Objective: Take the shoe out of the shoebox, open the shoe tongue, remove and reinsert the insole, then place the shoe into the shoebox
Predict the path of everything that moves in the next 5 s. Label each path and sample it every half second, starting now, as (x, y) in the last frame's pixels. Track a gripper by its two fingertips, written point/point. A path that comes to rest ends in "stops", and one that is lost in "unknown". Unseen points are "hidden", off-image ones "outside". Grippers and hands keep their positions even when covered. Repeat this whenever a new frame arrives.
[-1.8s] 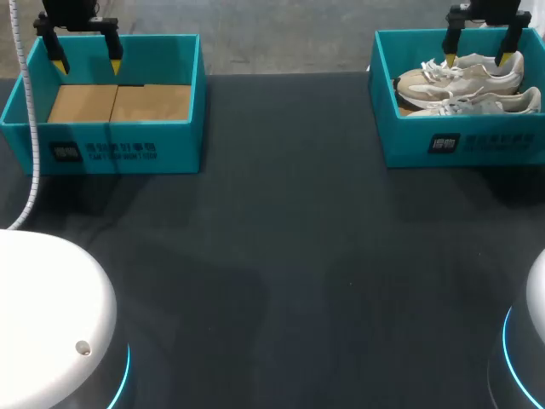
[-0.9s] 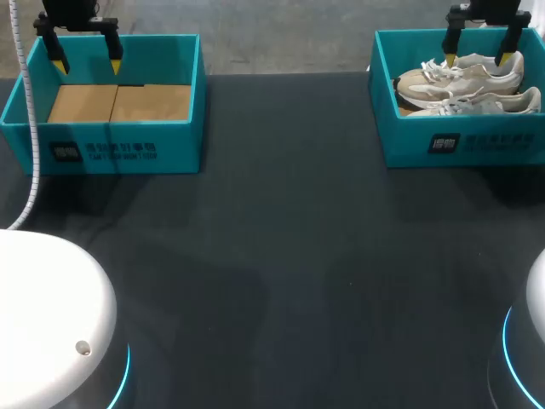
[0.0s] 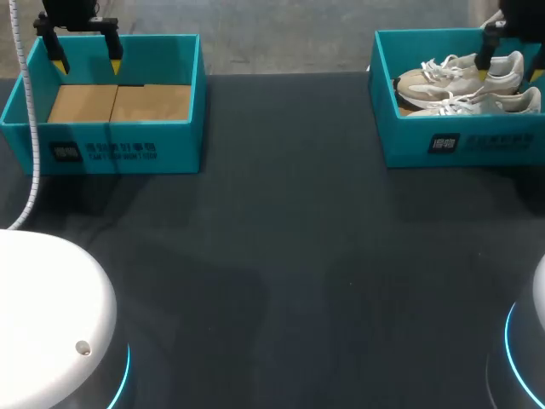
robot's right gripper: (482, 81)/(525, 80) (490, 89)/(533, 87) (504, 95)/(538, 94) (509, 97)/outside (512, 102)/outside (511, 104)/(542, 102) (512, 103)/(541, 101) (517, 106)/(540, 104) (513, 111)/(541, 110) stops

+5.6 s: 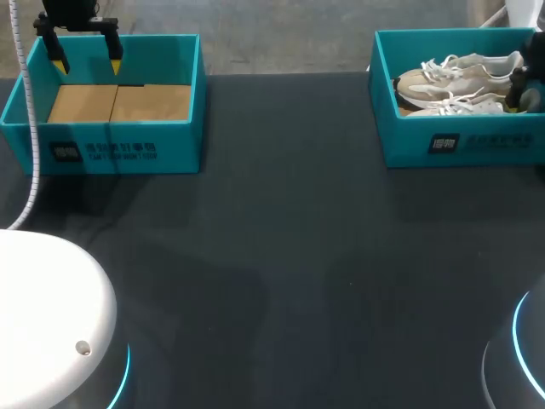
white sneaker: (473, 115) (472, 116) (470, 118) (473, 107) (482, 95) (489, 87) (485, 84) (487, 76) (494, 61) (481, 64) (452, 102)
robot's right gripper: (513, 119)/outside (514, 124)/(541, 123) (524, 125)/(535, 125) (533, 111)/(541, 111) outside outside outside outside outside outside (535, 114)/(543, 115)

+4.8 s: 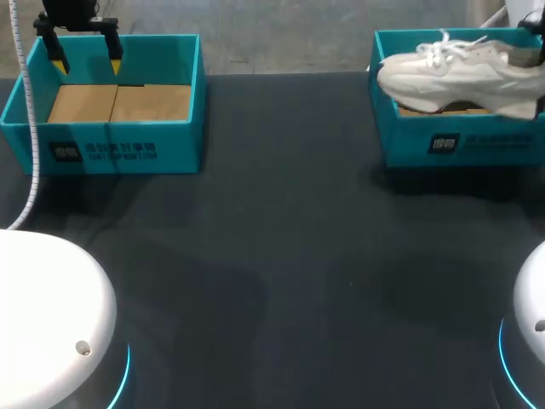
white sneaker: (464, 80) (438, 128) (428, 145) (400, 174) (354, 222) (317, 261) (303, 279) (297, 289) (291, 294) stops
robot's right gripper: outside (519, 141)/(527, 143) (510, 153)/(517, 155) (483, 176)/(490, 179) (427, 237)/(434, 240) (401, 263)/(407, 265) (384, 272)/(391, 273) (377, 277)/(384, 278) (373, 283)/(379, 284) (357, 277)/(384, 279) (352, 251)/(401, 261)

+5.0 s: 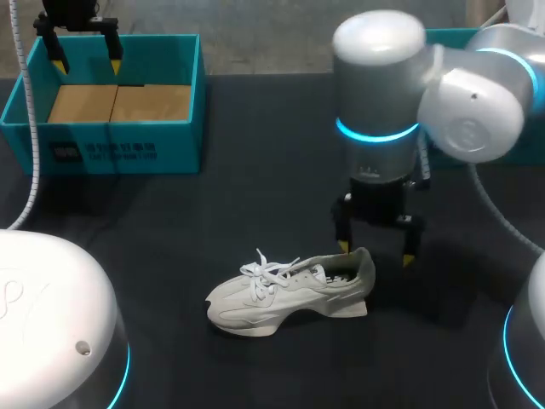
robot's right gripper: (352, 251)/(401, 261) (374, 242)/(425, 240) (383, 248)/(426, 239) (417, 244)/(446, 226) (435, 257)/(436, 232) (432, 269)/(430, 235) (437, 276)/(433, 241) (435, 286)/(430, 251) (425, 291)/(421, 254) (431, 295)/(429, 257) (416, 300)/(415, 261)

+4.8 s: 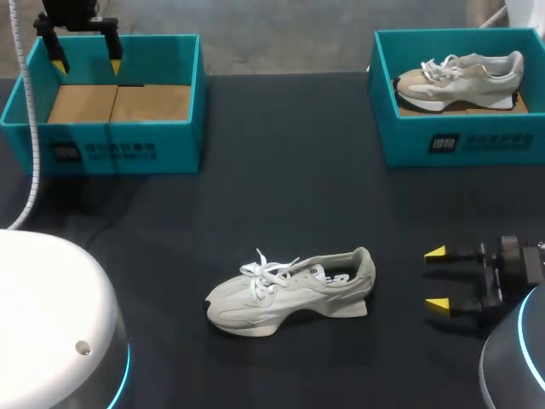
white sneaker: (290, 293) (290, 293) (290, 293) (290, 293) (290, 293) (290, 293) (290, 293) (290, 292) (293, 288) (299, 286) (298, 284)
robot's right gripper: (427, 301)/(426, 262) (404, 296)/(400, 258) (385, 295)/(377, 257) (372, 297)/(362, 259) (363, 299)/(353, 261) (356, 301)/(345, 263) (348, 303)/(337, 264) (342, 304)/(332, 268) (344, 299)/(337, 266) (349, 302)/(346, 268) (347, 300)/(343, 267)

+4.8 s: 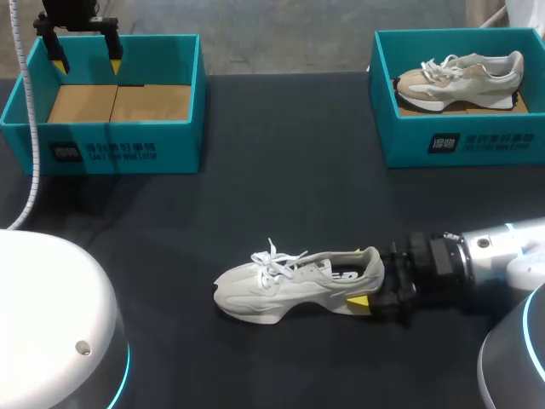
robot's left gripper: (70, 71)/(114, 70) (70, 71)/(114, 70) (78, 75)/(123, 73) (120, 115)/(165, 116) (130, 122)/(176, 124) (179, 171)/(230, 178) (204, 205)/(256, 212) (230, 226)/(282, 234) (268, 251)/(319, 262) (293, 262)/(342, 270) (286, 258)/(332, 267)

